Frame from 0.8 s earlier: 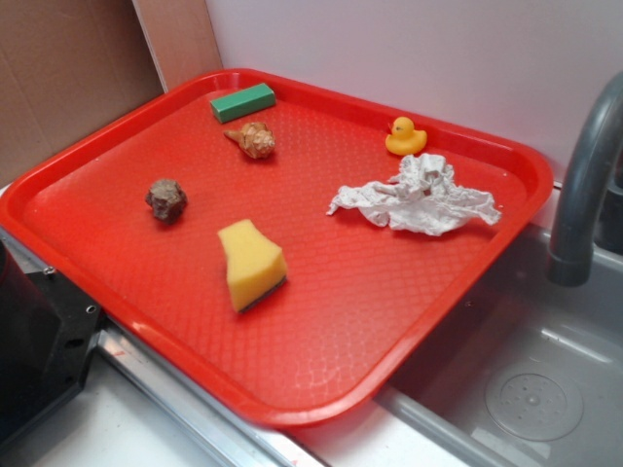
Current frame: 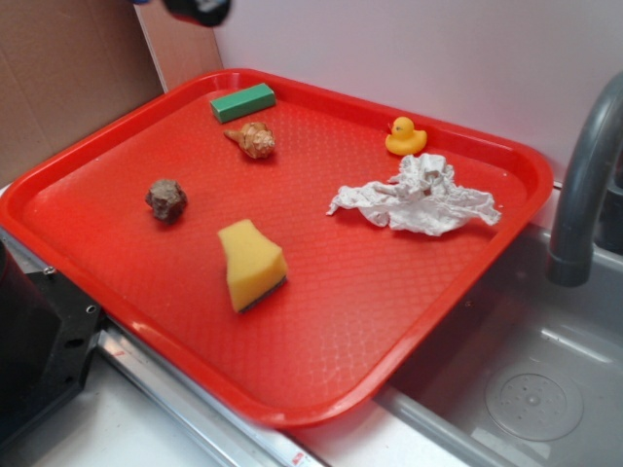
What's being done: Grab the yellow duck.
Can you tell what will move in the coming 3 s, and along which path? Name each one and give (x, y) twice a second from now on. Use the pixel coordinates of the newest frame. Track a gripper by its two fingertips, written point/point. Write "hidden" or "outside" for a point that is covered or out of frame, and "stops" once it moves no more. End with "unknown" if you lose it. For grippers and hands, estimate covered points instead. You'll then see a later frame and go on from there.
robot's right gripper: (155, 7)/(213, 22) (324, 54)/(375, 71) (318, 59)/(364, 82) (335, 109)/(383, 128) (369, 138)/(419, 154) (387, 142)/(425, 156) (324, 99)/(360, 106)

